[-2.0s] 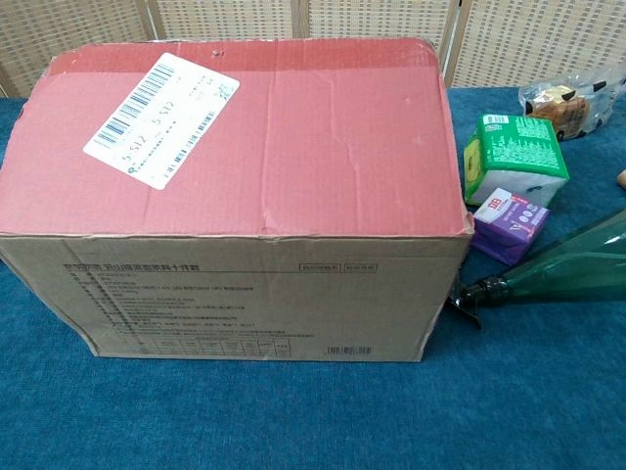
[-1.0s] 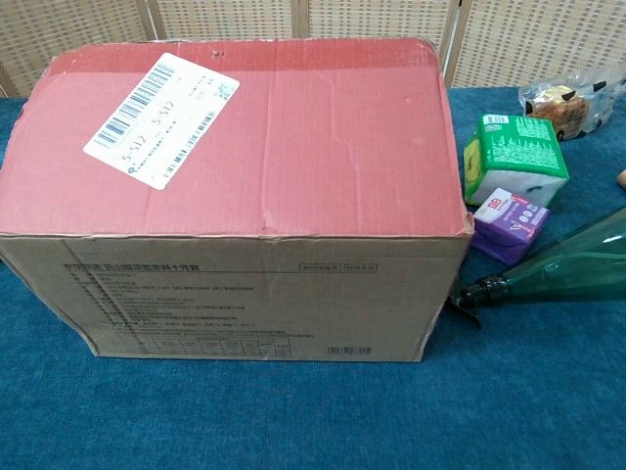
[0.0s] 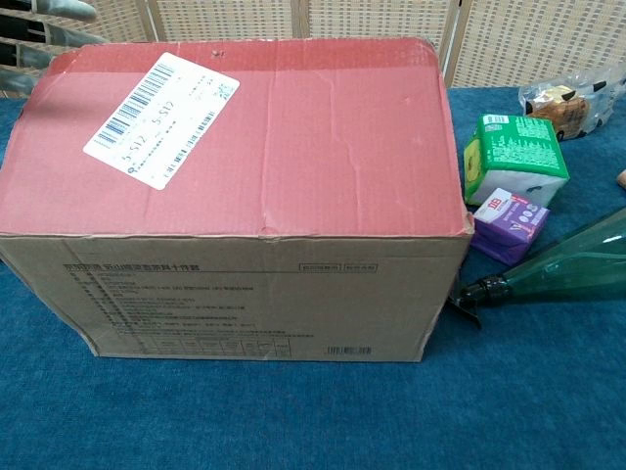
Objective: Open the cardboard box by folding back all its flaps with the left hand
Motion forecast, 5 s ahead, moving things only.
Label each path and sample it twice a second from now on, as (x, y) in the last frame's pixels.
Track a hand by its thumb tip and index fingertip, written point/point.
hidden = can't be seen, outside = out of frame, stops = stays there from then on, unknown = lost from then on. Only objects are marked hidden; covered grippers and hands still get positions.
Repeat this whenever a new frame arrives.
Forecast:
cardboard box with red flaps: (240, 194) (242, 189) (246, 181) (252, 253) (240, 255) stops
left five-fingered robot hand: (0, 86)/(94, 14) (34, 83)/(127, 12) outside outside (63, 129)/(123, 32) (11, 142)/(144, 51) (59, 119)/(163, 42) (83, 21)/(172, 0) (158, 33)/(224, 0) (219, 69)/(284, 0) (256, 121)/(317, 7)

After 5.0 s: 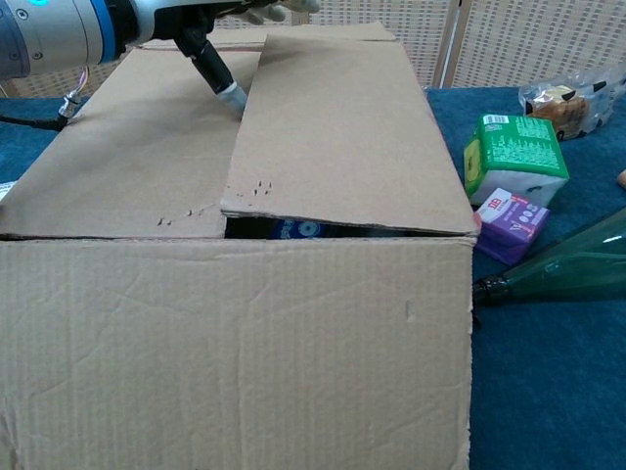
cardboard box with red flaps: (240, 251) (263, 251) (268, 248) (280, 243) (280, 243) (282, 244) (282, 247) (278, 254) stops
left five-fingered robot hand: (256, 121)/(317, 7) (301, 86)/(347, 0) (406, 29)/(440, 0) outside outside outside outside (411, 38)/(421, 0) (329, 81)/(313, 32) (300, 110)/(291, 63) (362, 99)/(313, 68)

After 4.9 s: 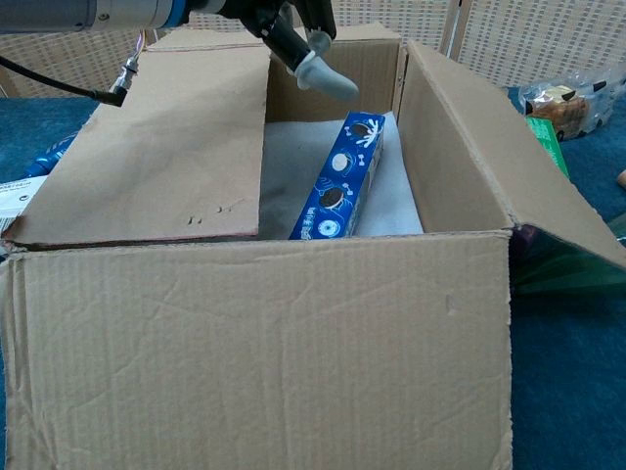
cardboard box with red flaps: (278, 254) (278, 254) (278, 254) (278, 254) (277, 254) (266, 257) (253, 259) (245, 252) (245, 252) (246, 257) (246, 258)
left five-fingered robot hand: (355, 93)/(305, 65) (388, 124)/(345, 83) (368, 159)/(330, 117) (356, 163)/(320, 117) (330, 159)/(290, 112) (303, 154)/(261, 104) (274, 115)/(221, 59) (191, 29)/(147, 0) (58, 9)/(10, 0) outside outside

